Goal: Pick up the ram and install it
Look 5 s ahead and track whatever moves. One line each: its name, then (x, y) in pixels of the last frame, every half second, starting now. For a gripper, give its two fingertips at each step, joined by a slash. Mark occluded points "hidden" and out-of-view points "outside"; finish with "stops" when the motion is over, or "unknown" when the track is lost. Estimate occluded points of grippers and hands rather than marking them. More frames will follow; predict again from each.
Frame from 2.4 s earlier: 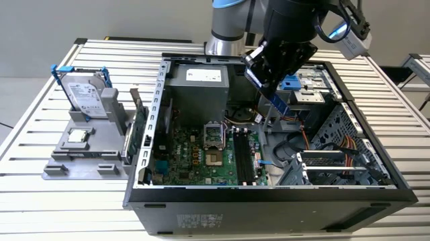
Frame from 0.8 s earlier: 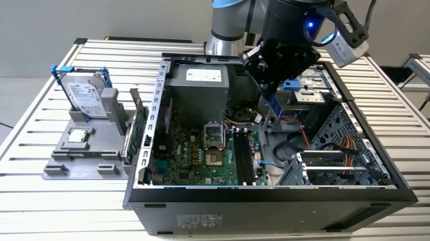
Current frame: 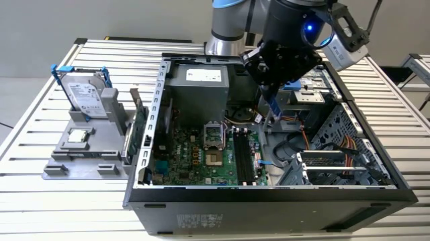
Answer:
RAM stick: (267, 94) (267, 96) (267, 98) (267, 99) (266, 102) (265, 105) (264, 108) (263, 110) (263, 112) stops
gripper: (269, 97)/(269, 97) (269, 99)/(269, 99) (268, 100)/(268, 100) (268, 102)/(268, 102) (267, 104)/(267, 104) (266, 107)/(266, 107) (265, 110)/(265, 110) (264, 112)/(264, 112) (264, 114)/(264, 114) stops

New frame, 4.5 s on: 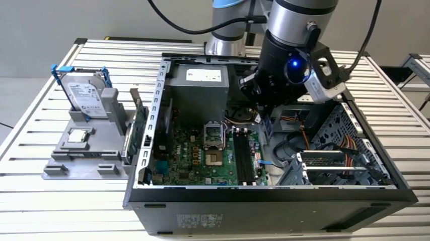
RAM stick: (263, 114) (264, 115) (264, 117) (264, 118) (265, 119) (264, 121) (264, 122) (263, 123) (263, 124) stops
gripper: (265, 116)/(265, 116) (266, 117)/(266, 117) (266, 118)/(266, 118) (265, 119)/(265, 119) (265, 121)/(265, 121) (265, 122)/(265, 122) (264, 123)/(264, 123) stops

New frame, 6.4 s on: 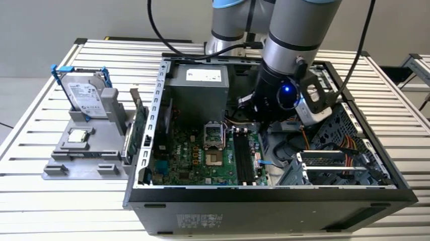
RAM stick: (260, 130) (260, 132) (259, 133) (259, 134) (258, 135) (258, 137) (259, 138) (259, 139) stops
gripper: (262, 130)/(262, 130) (261, 131)/(261, 131) (261, 133)/(261, 133) (260, 135)/(260, 135) (260, 136)/(260, 136) (260, 138)/(260, 138) (260, 140)/(260, 140) (260, 143)/(260, 143) stops

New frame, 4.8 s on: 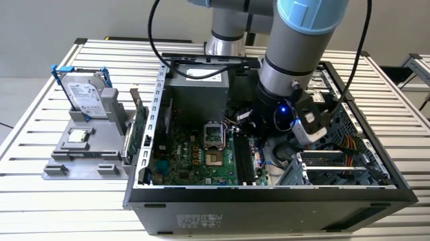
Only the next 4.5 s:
RAM stick: (259, 141) (258, 142) (257, 143) (256, 145) (254, 146) stops

